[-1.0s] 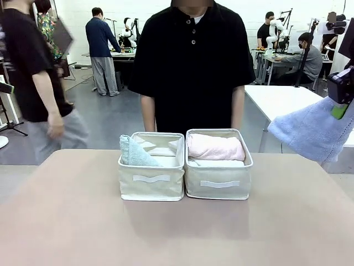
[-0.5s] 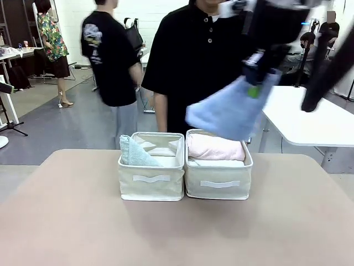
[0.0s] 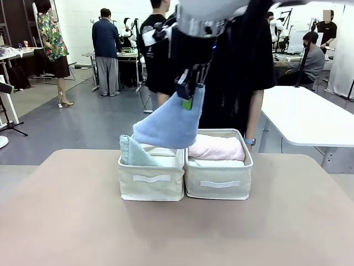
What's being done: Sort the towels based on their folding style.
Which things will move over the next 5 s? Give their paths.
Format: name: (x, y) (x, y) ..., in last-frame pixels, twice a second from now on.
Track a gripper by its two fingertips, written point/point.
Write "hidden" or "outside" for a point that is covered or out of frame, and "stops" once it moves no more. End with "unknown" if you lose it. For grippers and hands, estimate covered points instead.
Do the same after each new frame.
blue triangle-folded towel: (171, 122) (167, 122) (168, 109) (166, 107) (165, 111) (163, 121) (159, 132) (162, 143) (163, 148) (161, 152) (160, 153)
robot's right gripper: (190, 105)/(188, 108) (185, 106)/(182, 109) (185, 95)/(183, 98) (188, 83)/(187, 85) (181, 95)/(180, 96) (178, 106)/(177, 107) (173, 117)/(172, 119) (176, 132)/(175, 134) (175, 139)/(174, 141) (170, 145)/(169, 146) (171, 145)/(167, 153)

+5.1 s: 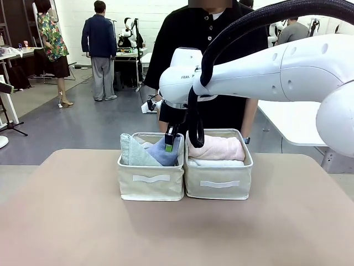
robot's right gripper: (172, 143)/(167, 153) (171, 145)/(166, 153) (172, 142)/(166, 153) (193, 121)/(184, 132) (270, 92)/(256, 105) (308, 109)/(293, 121) (308, 110)/(292, 122) (308, 110)/(292, 122) (333, 98)/(332, 108) outside outside

